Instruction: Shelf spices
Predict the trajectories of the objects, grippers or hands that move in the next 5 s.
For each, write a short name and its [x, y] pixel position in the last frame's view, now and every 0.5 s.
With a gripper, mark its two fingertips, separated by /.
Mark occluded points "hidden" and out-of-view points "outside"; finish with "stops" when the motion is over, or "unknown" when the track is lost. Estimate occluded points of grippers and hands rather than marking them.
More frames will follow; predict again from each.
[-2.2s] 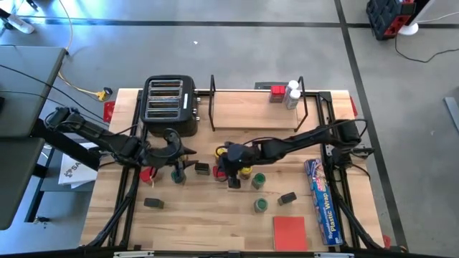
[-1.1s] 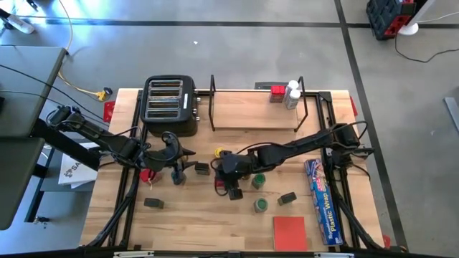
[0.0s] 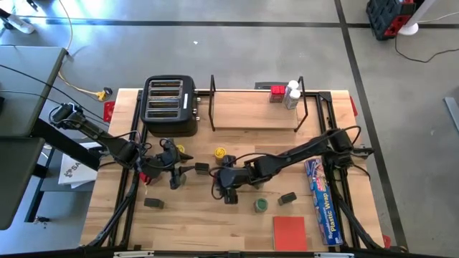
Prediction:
red-lidded spice tin: hidden hidden hidden [220, 179] [220, 179] [220, 179] [239, 155] [270, 114] [276, 108] [277, 106] hidden
robot's right gripper: [216, 189]/[216, 174] [216, 187]/[217, 173] [218, 186]/[219, 172] [218, 186]/[220, 172] [218, 184]/[221, 170] [218, 186]/[221, 173] [227, 164]/[228, 153] [270, 115]/[271, 107] [275, 114]/[276, 106] [277, 107]/[279, 94] [278, 118]/[279, 111]

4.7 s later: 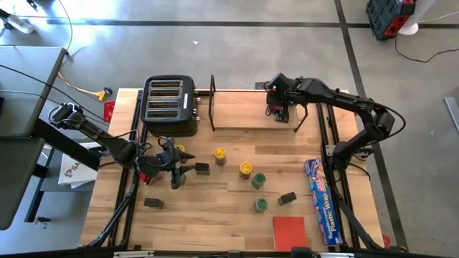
robot's left gripper: [195, 157]/[197, 166] [195, 158]/[197, 167] [195, 159]/[197, 167] [193, 162]/[194, 170] [153, 166]/[157, 171] [146, 170]/[155, 179] [146, 166]/[154, 177] [148, 172]/[154, 180] [157, 167]/[163, 174] [205, 189]/[207, 199] [216, 178]/[216, 195]
robot's right gripper: [276, 110]/[277, 97] [279, 116]/[279, 115] [280, 109]/[280, 108] [269, 109]/[269, 109] [253, 138]/[253, 138] [256, 153]/[256, 153] [256, 154]/[256, 154] [256, 157]/[256, 157] [254, 161]/[254, 161] [250, 174]/[250, 174] [246, 191]/[246, 191]

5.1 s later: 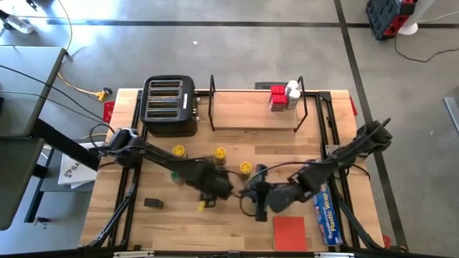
red-lidded spice tin: hidden [219, 192] hidden hidden hidden [245, 143] [276, 121] [278, 116] [279, 115] hidden hidden
robot's left gripper: [211, 172]/[212, 190] [189, 169]/[193, 186] [186, 163]/[191, 180] [186, 164]/[191, 181] [187, 163]/[193, 179] [187, 153]/[196, 169] [196, 150]/[203, 166] [197, 148]/[205, 164] stops
robot's right gripper: [241, 193]/[241, 193] [222, 200]/[220, 187] [212, 199]/[210, 181] [216, 199]/[216, 182] [215, 196]/[214, 186] [243, 148]/[242, 137] [274, 125]/[274, 117] [276, 119]/[277, 108] [276, 118]/[277, 105] [282, 133]/[282, 125] [283, 122]/[283, 121]

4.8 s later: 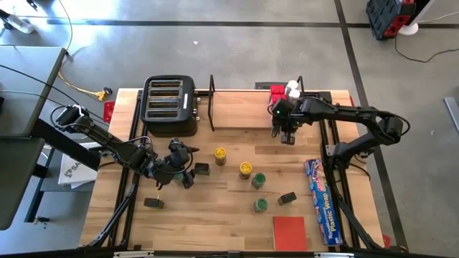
green-lidded spice jar: [258, 181] [258, 181] [258, 181] [258, 181] [258, 181] [258, 181] [259, 158] [259, 129] [260, 97] [262, 92] [263, 92]
robot's right gripper: [282, 128]/[282, 127] [283, 119]/[283, 119] [276, 123]/[276, 123] [262, 174]/[261, 171] [262, 188]/[254, 173] [262, 185]/[255, 173] [261, 183]/[258, 174] [258, 119]/[258, 110] [259, 100]/[260, 93] [262, 94]/[264, 86] [263, 93]/[264, 84]

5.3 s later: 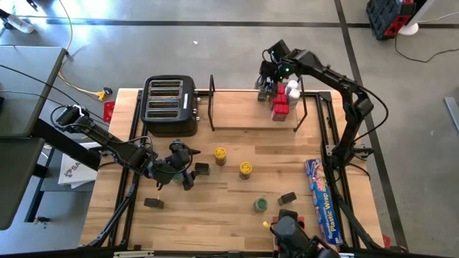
green-lidded spice jar: [260, 206] [260, 206] [260, 206] [260, 206] [260, 206] [260, 206] [261, 165] [261, 124] [261, 109] stops
robot's right gripper: [262, 87]/[264, 78] [261, 121]/[261, 110] [261, 188]/[256, 178] [262, 212]/[256, 195] [261, 210]/[257, 193] [259, 209]/[257, 197] [260, 170]/[258, 159] [261, 117]/[260, 109] [261, 109]/[262, 100] [261, 104]/[262, 93] [260, 108]/[259, 97]

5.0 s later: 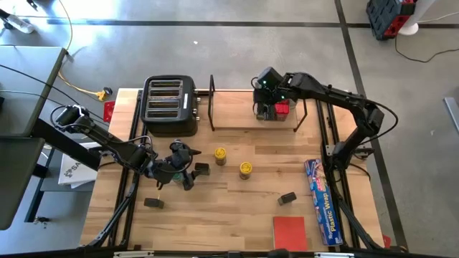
green-lidded spice jar: [179, 177] [179, 177] [179, 177] [179, 177] [179, 177] [179, 177] [179, 177] [181, 179] [184, 182] [193, 186] [230, 191]
robot's left gripper: [202, 152]/[207, 168] [202, 152]/[207, 169] [202, 152]/[207, 169] [202, 152]/[207, 169] [202, 153]/[207, 169] [202, 152]/[207, 168] [182, 165]/[183, 182] [175, 164]/[174, 181] [181, 169]/[180, 183] [196, 184]/[195, 193] [233, 185]/[233, 196]
robot's right gripper: [260, 108]/[259, 97] [261, 105]/[261, 104] [261, 104]/[261, 104] [262, 101]/[262, 101] [262, 98]/[262, 98] [259, 112]/[259, 112] [247, 166]/[247, 166] [244, 169]/[244, 169] [243, 170]/[243, 170] [248, 174]/[248, 174] [253, 176]/[253, 176]

